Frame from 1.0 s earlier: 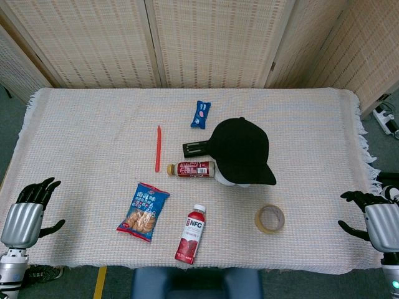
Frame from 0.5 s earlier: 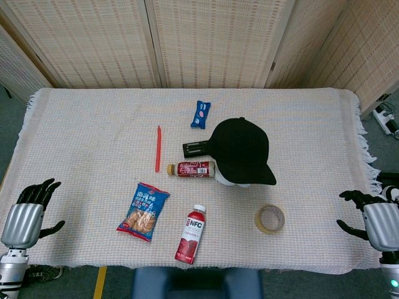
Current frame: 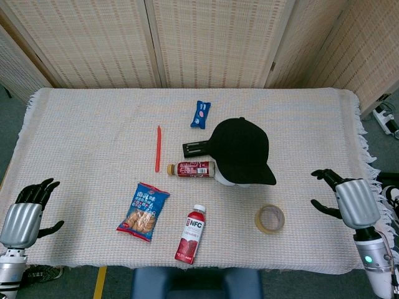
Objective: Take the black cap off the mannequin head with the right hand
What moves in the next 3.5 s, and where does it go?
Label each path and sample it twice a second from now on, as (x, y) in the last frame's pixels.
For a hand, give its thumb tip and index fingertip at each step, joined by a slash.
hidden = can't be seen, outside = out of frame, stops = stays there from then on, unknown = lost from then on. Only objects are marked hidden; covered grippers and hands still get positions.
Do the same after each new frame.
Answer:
black baseball cap: (241, 151) (241, 151) (240, 149) (241, 140) (256, 117) (295, 116) (291, 141) (289, 148)
right robot hand: (311, 201)/(312, 174) (274, 191)/(274, 165) (261, 182)/(264, 166) (263, 168)/(266, 159) (273, 144)/(276, 135) (303, 142)/(307, 132) (301, 164)/(300, 153) (294, 181)/(295, 148)
human hand: outside outside outside outside outside outside (38, 105)/(56, 107) (22, 114)/(36, 118)

